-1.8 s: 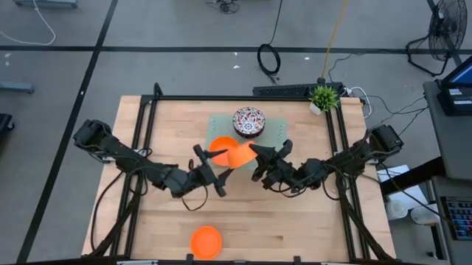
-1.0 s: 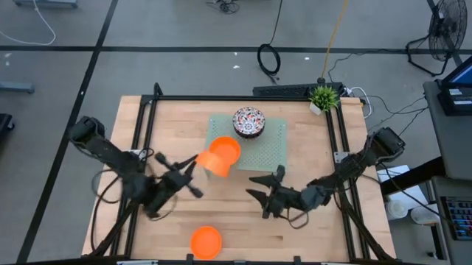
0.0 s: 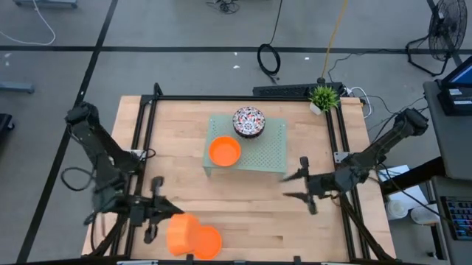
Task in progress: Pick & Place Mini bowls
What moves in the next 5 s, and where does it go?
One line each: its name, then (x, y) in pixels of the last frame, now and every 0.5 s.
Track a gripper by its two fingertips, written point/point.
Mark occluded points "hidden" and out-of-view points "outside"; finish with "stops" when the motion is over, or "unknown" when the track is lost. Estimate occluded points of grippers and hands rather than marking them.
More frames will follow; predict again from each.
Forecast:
orange mini bowl: (183, 234) (164, 234) (182, 258) (186, 255) (180, 263) (199, 244) (210, 184) (218, 116) (215, 120) (214, 122) (219, 131)
robot's left gripper: (184, 215)/(184, 215) (168, 215)/(168, 215) (184, 240)/(184, 240) (192, 231)/(192, 231) (184, 252)/(184, 252) (212, 221)/(212, 221) (207, 141)/(207, 141) (207, 107)/(207, 107) (196, 114)/(196, 114) (202, 115)/(202, 115) (207, 123)/(207, 123)
robot's right gripper: (281, 191)/(280, 180) (301, 191)/(297, 181) (301, 178)/(299, 169) (295, 177)/(294, 169) stops

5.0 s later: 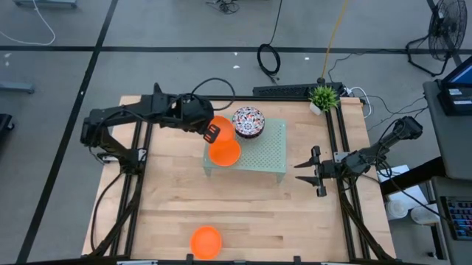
orange mini bowl: (219, 131) (220, 139) (220, 145) (220, 146) (220, 146) (220, 145) (220, 145) (220, 149) stops
robot's left gripper: (207, 123)/(207, 123) (208, 130)/(208, 130) (209, 135)/(209, 135) (209, 137)/(209, 137) (209, 136)/(209, 136) (208, 135)/(209, 135) (211, 132)/(212, 134) (211, 135)/(212, 137) (209, 133)/(214, 139) (211, 125)/(218, 136) (210, 148)/(213, 160)

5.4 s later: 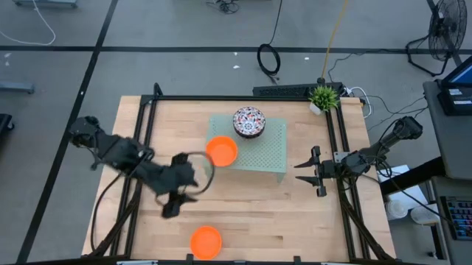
orange mini bowl: (206, 243) (206, 243) (206, 243) (206, 243) (205, 242) (203, 235) (200, 228) (197, 220) (195, 214) stops
robot's left gripper: (200, 185)/(199, 199) (191, 213)/(187, 228) (198, 224)/(195, 236) (200, 223)/(198, 235) (207, 227)/(204, 239) (208, 231)/(205, 242) (207, 231)/(206, 237) (202, 218)/(202, 221) (197, 210)/(197, 211) (194, 197)/(196, 207) (189, 196)/(192, 207)

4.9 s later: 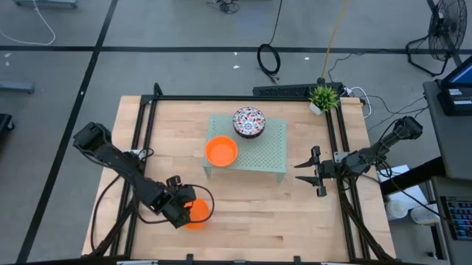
orange mini bowl: (195, 214) (195, 214) (195, 213) (194, 213) (192, 213) (192, 213) (191, 212) (193, 199) (212, 147) (221, 149) (223, 153)
robot's left gripper: (189, 195)/(192, 206) (188, 198)/(191, 209) (186, 200)/(190, 210) (185, 201)/(189, 211) (181, 199)/(186, 209) (181, 199)/(186, 209) (179, 206)/(181, 210) (190, 192)/(190, 192) (205, 136)/(205, 136) (213, 139)/(213, 139) (214, 140)/(215, 142)

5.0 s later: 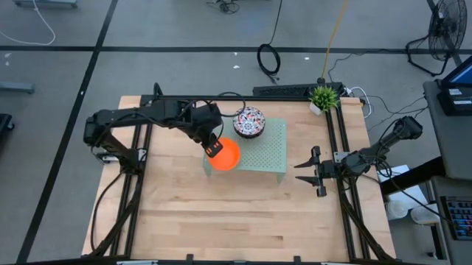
robot's left gripper: (214, 140)/(215, 142) (213, 131)/(214, 132) (179, 122)/(180, 125) (184, 148)/(183, 151) (183, 160)/(182, 162) stops

